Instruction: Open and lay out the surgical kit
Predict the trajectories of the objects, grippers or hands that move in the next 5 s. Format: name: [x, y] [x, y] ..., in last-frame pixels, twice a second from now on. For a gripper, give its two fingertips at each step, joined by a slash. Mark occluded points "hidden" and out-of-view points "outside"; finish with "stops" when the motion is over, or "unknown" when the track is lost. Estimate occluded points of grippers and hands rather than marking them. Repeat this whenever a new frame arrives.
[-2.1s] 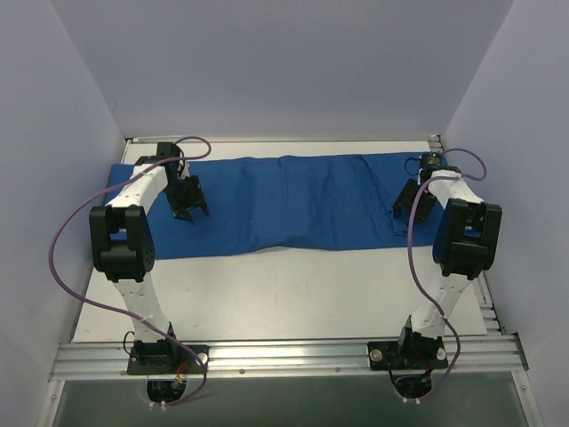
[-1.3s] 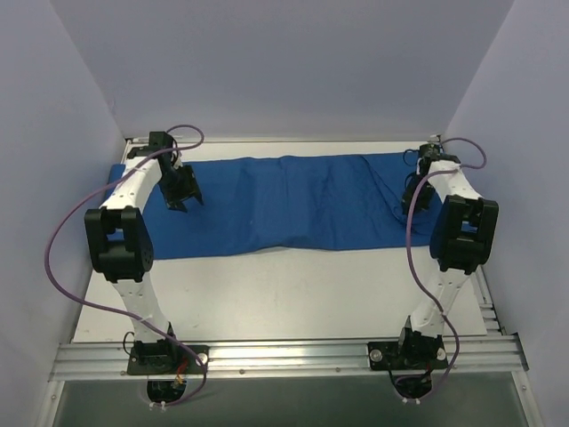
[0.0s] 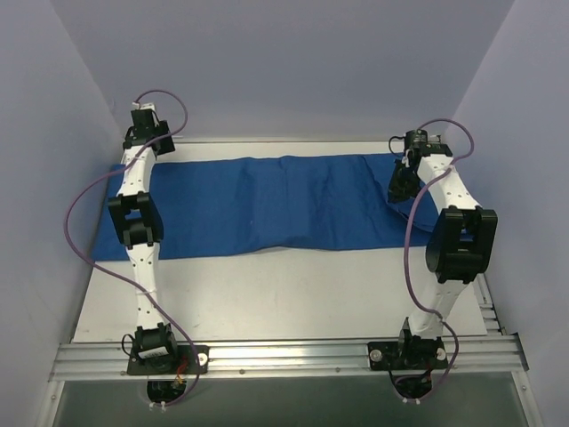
left gripper: [160, 155]/[173, 150] [165, 164]/[178, 161] [168, 165]/[178, 163] [171, 164]/[177, 162] [172, 163]/[177, 161] [173, 161]/[180, 158] [173, 156]/[189, 151] [174, 164]/[190, 160] [166, 167]/[181, 163] [150, 167]/[165, 162] [130, 167]/[146, 162]
right gripper: [388, 201]/[391, 203] [386, 203]/[390, 205] [384, 206]/[388, 208] [383, 207]/[387, 209] [383, 206]/[386, 207] [381, 203]/[385, 205] [381, 203]/[385, 205] [380, 204]/[384, 206] [379, 205]/[382, 207] [378, 206]/[381, 208] [376, 210]/[379, 211]

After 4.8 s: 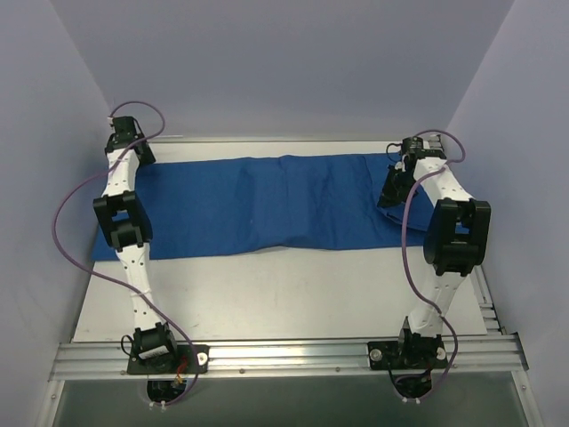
left gripper: [140, 166]/[155, 162] [127, 165]/[143, 161] [126, 168]/[142, 164] [126, 170]/[140, 167] [127, 170]/[141, 168] [127, 170]/[141, 169] [128, 171]/[140, 170] [131, 171]/[139, 170] [133, 171]/[138, 169] [136, 164]/[140, 162] [142, 164]/[146, 161]

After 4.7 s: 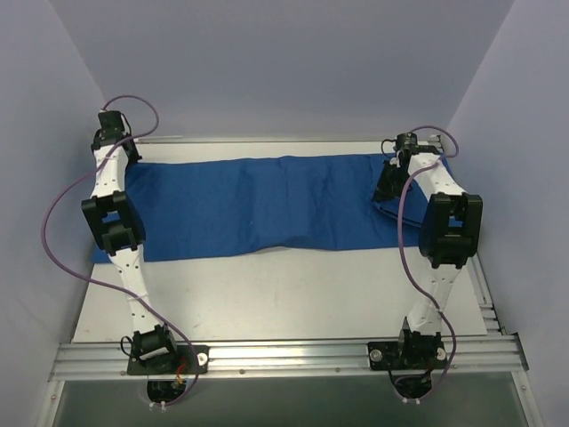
blue surgical drape: [280, 206] [280, 206] [283, 207] [288, 216] [287, 219] [287, 217] [287, 217] [285, 215] [281, 210] [280, 217] [277, 232]
left gripper: [138, 161]/[141, 158] [143, 173]/[147, 170] [138, 223]/[144, 220] [165, 215]/[180, 209] [230, 166]/[246, 159] [256, 172]/[272, 158] [268, 172]/[285, 156] [274, 170]/[279, 167] [258, 174]/[262, 172] [246, 243]/[251, 242] [239, 287]/[249, 285]
right gripper: [373, 199]/[376, 201] [383, 206]/[387, 208] [413, 244]/[417, 246] [394, 290]/[398, 291] [391, 279]/[395, 281] [397, 266]/[400, 268] [398, 263]/[402, 265] [400, 250]/[404, 252] [405, 216]/[408, 217] [396, 217]/[400, 218] [392, 227]/[396, 229]

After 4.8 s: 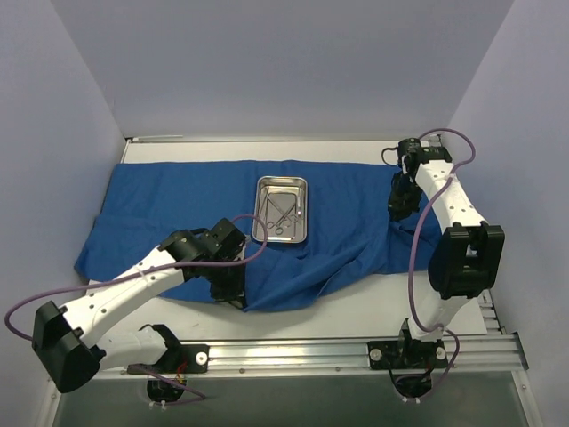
blue surgical drape: [277, 229] [277, 238] [277, 238] [278, 238] [279, 237] [284, 224] [286, 215] stops
steel tray with surgical instruments: [281, 209] [281, 211] [280, 209] [280, 210] [281, 208] [286, 194] [288, 184] stops
left gripper: [240, 308]/[244, 306] [237, 246]/[259, 246] [196, 201]/[210, 199] [194, 203]/[198, 202] [198, 200]/[201, 199] [204, 182]/[208, 179] [205, 170]/[209, 167] [182, 158]/[192, 150] [189, 176]/[194, 173] [190, 174]/[193, 171] [182, 167]/[186, 163]
right gripper: [389, 219]/[393, 221] [397, 243]/[402, 244] [405, 225]/[425, 229] [379, 207]/[384, 209] [375, 203]/[379, 205] [375, 184]/[378, 186] [375, 172]/[378, 175] [370, 168]/[378, 176] [360, 193]/[364, 196] [356, 200]/[359, 202] [348, 194]/[352, 197]

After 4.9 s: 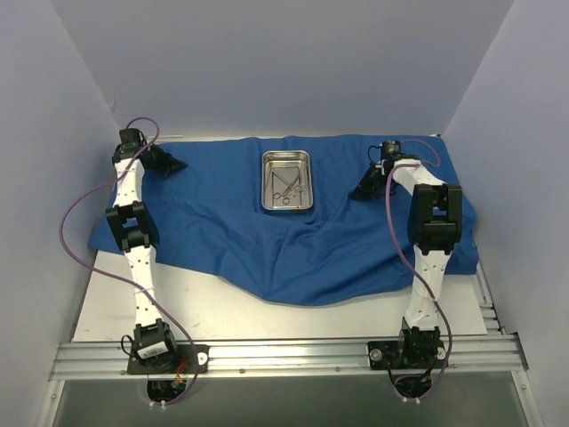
blue surgical drape: [286, 213] [290, 216] [293, 218] [293, 218] [293, 218] [294, 220] [295, 223] [296, 226] stops
left gripper: [184, 167]/[188, 165] [176, 165]/[182, 161] [165, 169]/[172, 164] [143, 195]/[148, 193] [140, 194]/[144, 191] [141, 193]/[145, 191] [146, 191]/[150, 188] [156, 190]/[160, 187] [164, 195]/[168, 193] stops
right gripper: [349, 196]/[352, 198] [345, 189]/[353, 194] [324, 183]/[334, 189] [236, 188]/[242, 190] [193, 229]/[198, 231] [203, 257]/[208, 259] [210, 280]/[215, 282] [206, 275]/[211, 276] [191, 243]/[197, 244] [194, 277]/[198, 278] [209, 294]/[213, 295]

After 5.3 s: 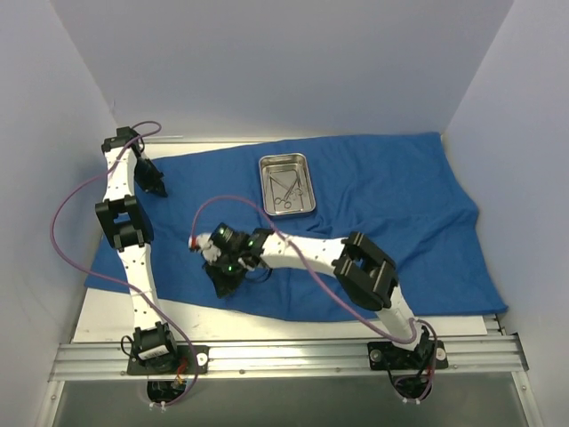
blue surgical drape: [295, 230] [295, 230] [293, 235] [289, 242] [289, 242] [289, 242] [287, 241] [280, 238] stops
steel tray with surgical instruments: [287, 185] [287, 185] [287, 185] [287, 185] [287, 185] [287, 185] [286, 184] [277, 178] [279, 177] stops
left gripper: [164, 197]/[167, 196] [164, 197]/[167, 196] [163, 197]/[167, 196] [163, 198]/[167, 196] [168, 206]/[171, 204] [185, 235]/[188, 234] [185, 227]/[188, 225] [174, 211]/[177, 209] [177, 208]/[181, 206] [178, 212]/[181, 210] [176, 217]/[179, 215]
right gripper: [218, 296]/[222, 297] [215, 244]/[219, 245] [215, 286]/[220, 287] [246, 277]/[251, 278] [331, 179]/[339, 181] [358, 212]/[363, 213] [353, 220]/[358, 221] [335, 217]/[339, 219] [341, 214]/[344, 217] [357, 209]/[360, 211] [367, 203]/[371, 205]

